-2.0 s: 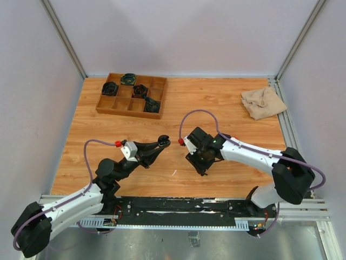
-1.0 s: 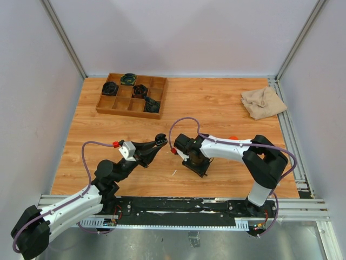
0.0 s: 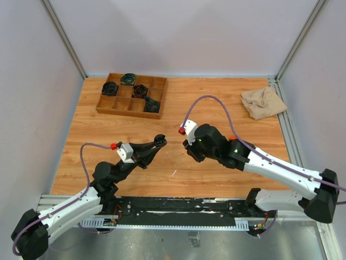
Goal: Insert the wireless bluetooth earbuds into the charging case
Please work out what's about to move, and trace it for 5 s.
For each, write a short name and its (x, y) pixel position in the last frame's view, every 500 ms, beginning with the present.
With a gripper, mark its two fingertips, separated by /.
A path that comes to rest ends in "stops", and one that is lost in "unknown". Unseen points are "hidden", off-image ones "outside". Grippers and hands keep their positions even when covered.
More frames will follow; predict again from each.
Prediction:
black round charging case: (160, 140) (161, 142) (161, 144) (161, 145) (161, 145) (161, 144) (161, 143) (161, 143) (161, 143) (162, 144) (164, 146)
robot's right gripper: (188, 152)/(190, 149) (175, 146)/(176, 143) (164, 146)/(166, 143) (162, 148)/(164, 145) (162, 148)/(163, 145) (162, 150)/(164, 143) (164, 152)/(170, 137) (163, 151)/(170, 136) (165, 147)/(173, 132) (168, 146)/(177, 131) (171, 153)/(177, 136)

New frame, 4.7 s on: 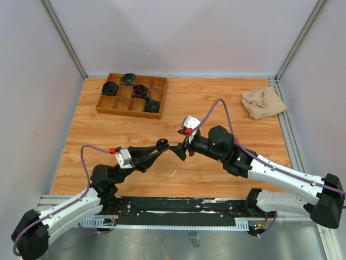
black round charging case: (163, 145) (165, 148) (166, 149) (167, 149) (173, 148) (181, 148) (194, 151) (198, 153) stops
robot's left gripper: (160, 147)/(162, 151) (162, 150)/(164, 154) (163, 151)/(165, 155) (163, 149)/(165, 153) (167, 147)/(169, 150) (178, 149)/(180, 151) (190, 151)/(192, 152) (195, 154)/(199, 154) (179, 149)/(189, 147) (143, 137)/(156, 132) (120, 129)/(136, 126)
robot's right gripper: (168, 147)/(177, 132) (172, 158)/(176, 138) (168, 164)/(168, 144) (169, 164)/(168, 145) (178, 157)/(183, 138) (190, 154)/(201, 138) (199, 150)/(213, 136) (202, 149)/(217, 135) (205, 148)/(223, 135) (222, 144)/(244, 137) (242, 145)/(266, 141)

